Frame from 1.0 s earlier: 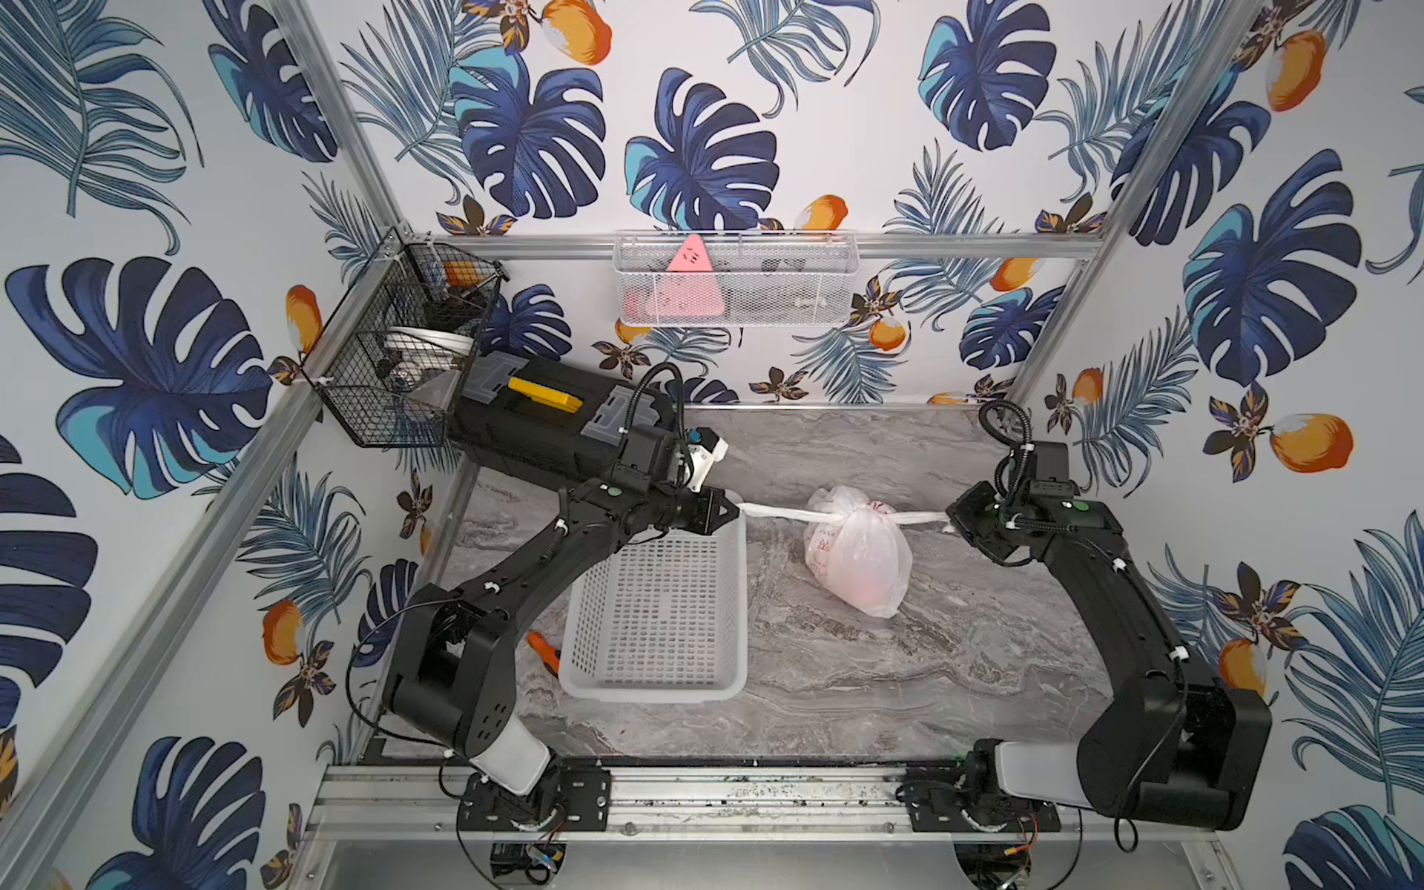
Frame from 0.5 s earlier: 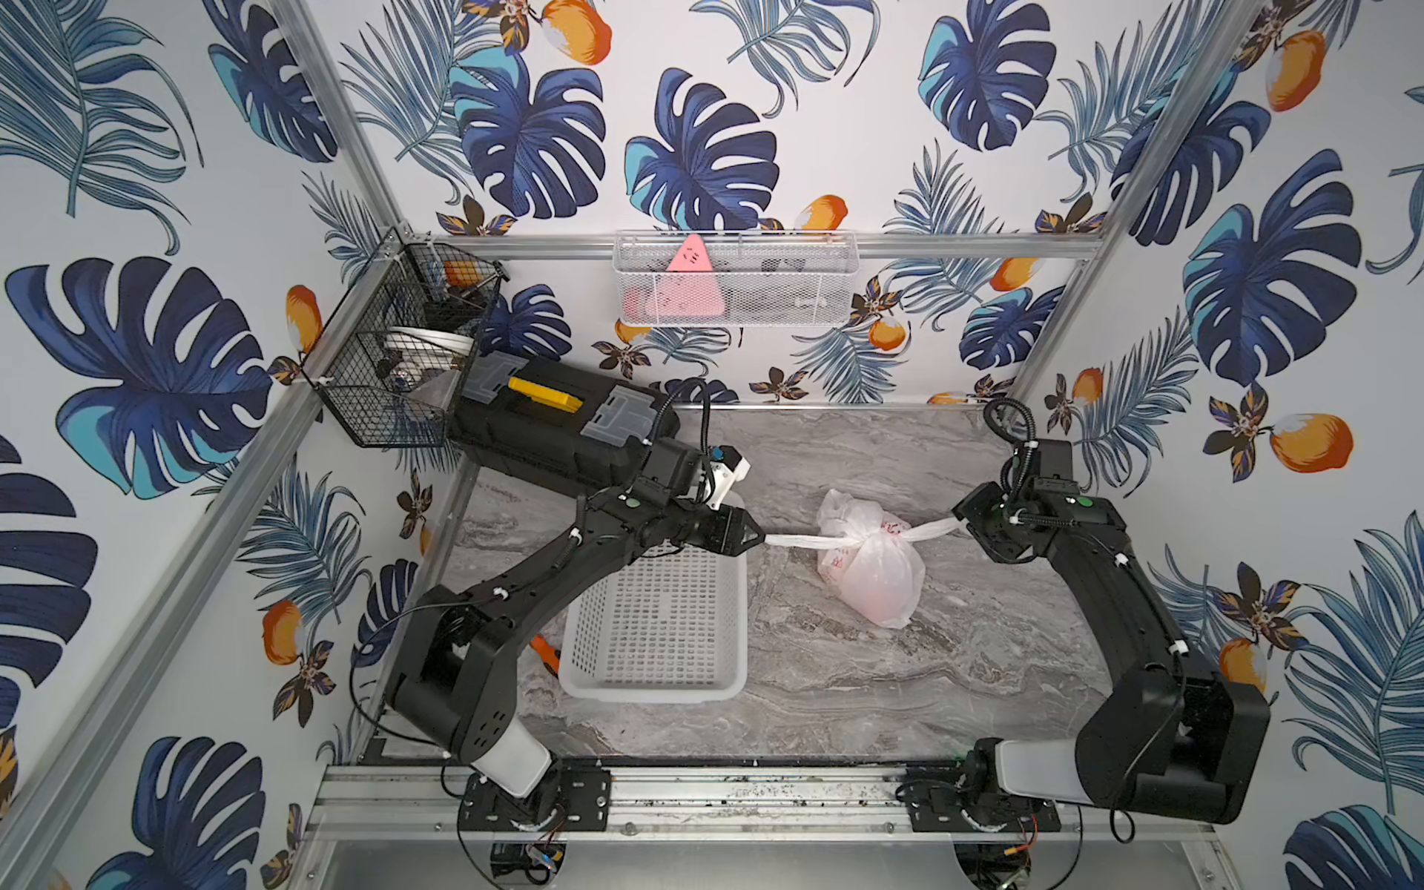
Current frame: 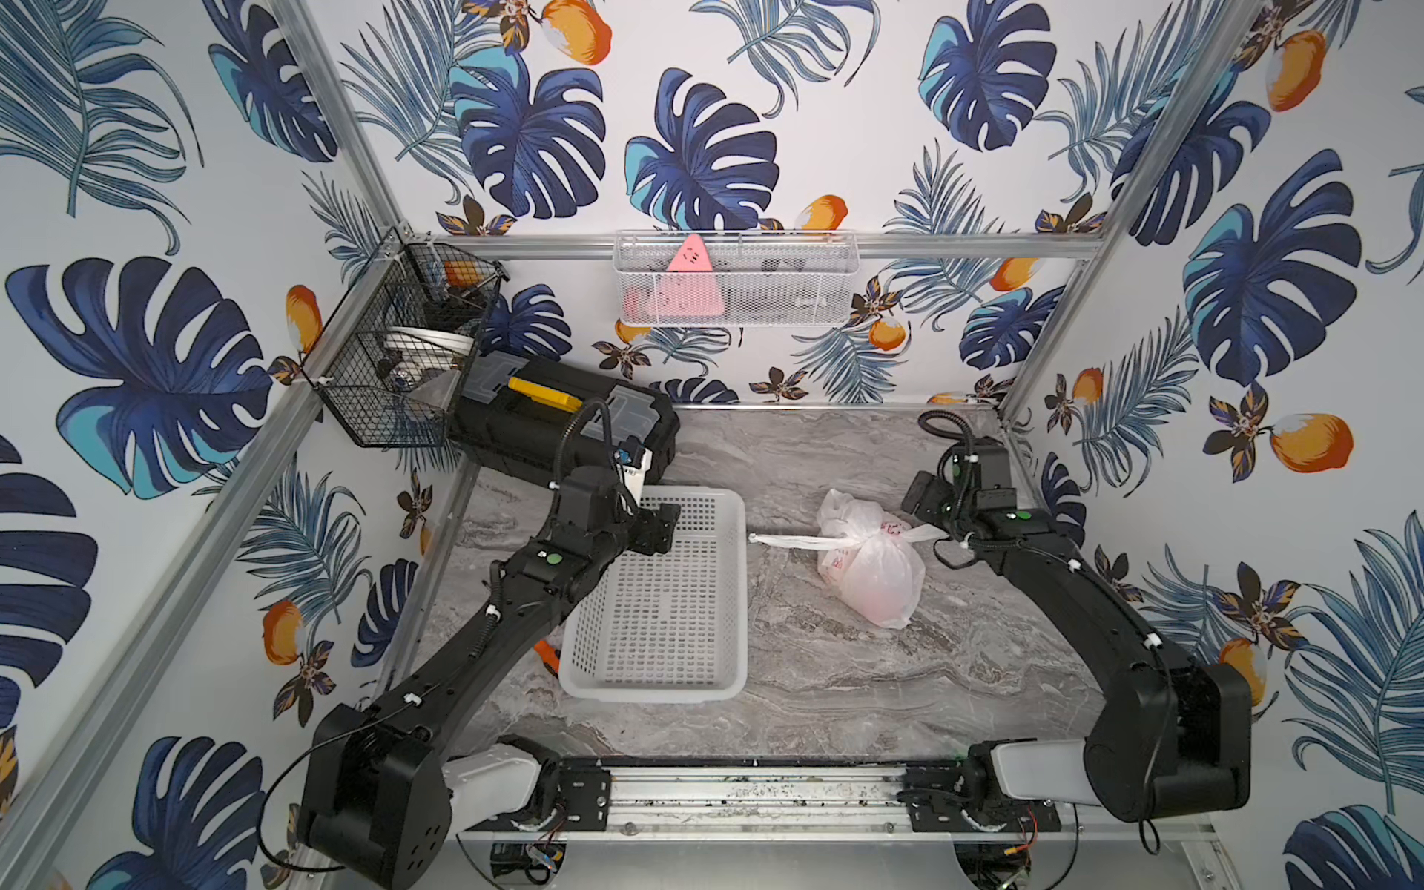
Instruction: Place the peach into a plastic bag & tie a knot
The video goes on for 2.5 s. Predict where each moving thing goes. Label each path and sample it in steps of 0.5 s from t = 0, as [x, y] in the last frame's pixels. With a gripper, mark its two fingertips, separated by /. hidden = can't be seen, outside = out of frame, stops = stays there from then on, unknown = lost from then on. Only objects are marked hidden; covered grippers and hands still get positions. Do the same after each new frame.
white perforated basket: [656, 594] [656, 594] [638, 594] [625, 594] stops
robot's left gripper: [633, 498]/[678, 509] [551, 523]/[601, 520] [551, 524]/[604, 521] [554, 531]/[605, 529] stops
robot's right gripper: [915, 490]/[965, 513] [928, 522]/[982, 537] stops

